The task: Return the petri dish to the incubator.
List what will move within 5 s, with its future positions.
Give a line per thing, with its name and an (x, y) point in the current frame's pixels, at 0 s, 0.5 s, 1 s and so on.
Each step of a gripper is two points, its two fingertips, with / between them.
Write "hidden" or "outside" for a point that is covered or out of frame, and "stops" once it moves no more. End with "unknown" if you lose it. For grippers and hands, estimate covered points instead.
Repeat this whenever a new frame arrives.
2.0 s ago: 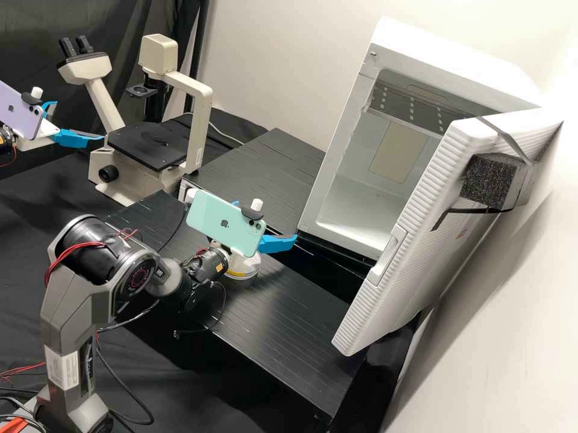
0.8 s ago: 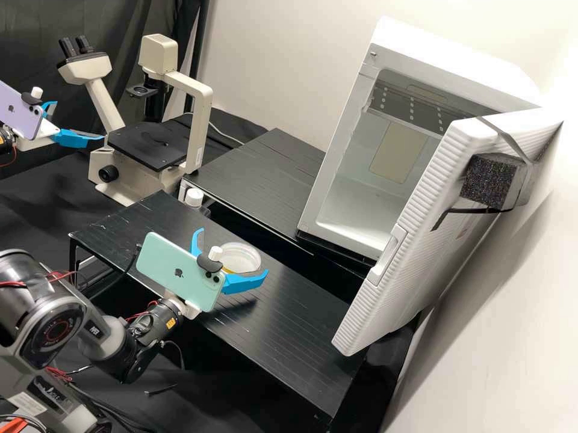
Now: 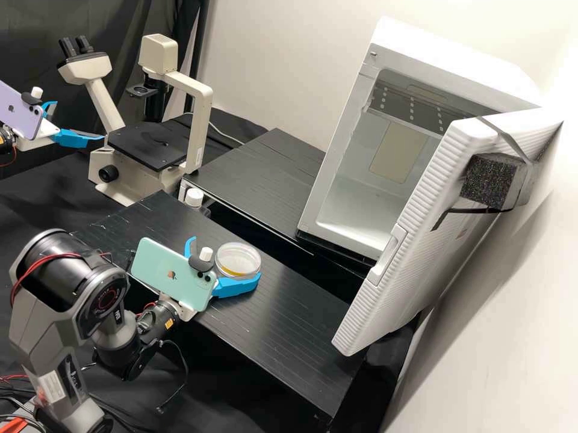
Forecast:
clear petri dish with yellow tape: (238, 260) (238, 259) (235, 255) (236, 250) (237, 249) (237, 251) (247, 253) stops
robot's right gripper: (249, 274)/(203, 249) (248, 275)/(206, 250) (250, 276)/(209, 252) (253, 273)/(212, 249) (258, 279)/(203, 246) (255, 274)/(213, 251) (266, 285)/(225, 258) (267, 283)/(208, 247) (262, 280)/(204, 246) (274, 274)/(218, 239) (271, 263)/(231, 239)

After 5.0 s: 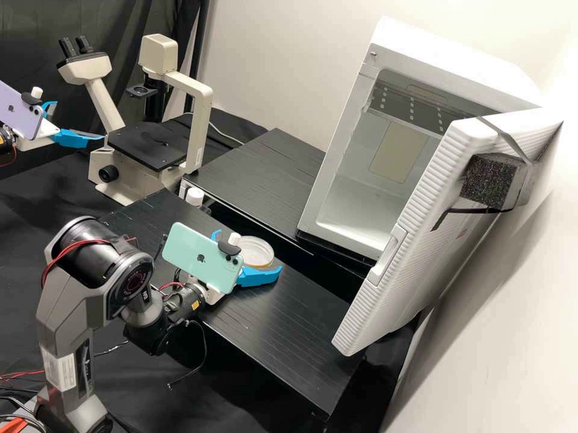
clear petri dish with yellow tape: (252, 253) (252, 253) (251, 251) (250, 251) (275, 253) (320, 233) (365, 219) (372, 223) stops
robot's right gripper: (271, 263)/(231, 239) (272, 263)/(233, 238) (273, 261)/(234, 236) (274, 260)/(234, 235) (296, 272)/(256, 240) (342, 245)/(301, 213) (391, 230)/(352, 199) (404, 236)/(367, 207) (395, 229)/(360, 203) (404, 239)/(355, 202) (402, 240)/(353, 205)

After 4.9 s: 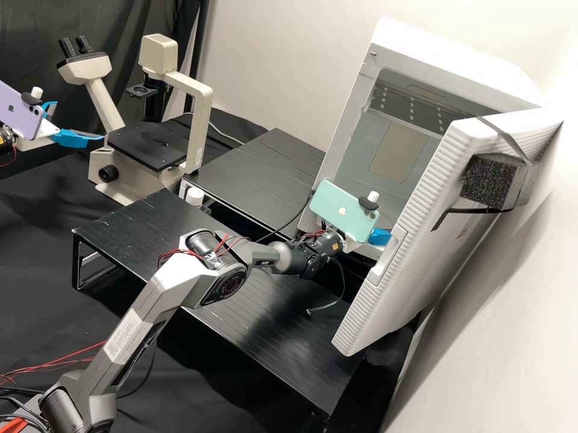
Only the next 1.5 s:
robot's right gripper: (403, 238)/(355, 203) (400, 240)/(350, 203) (398, 239)/(346, 198) (361, 251)/(305, 201)

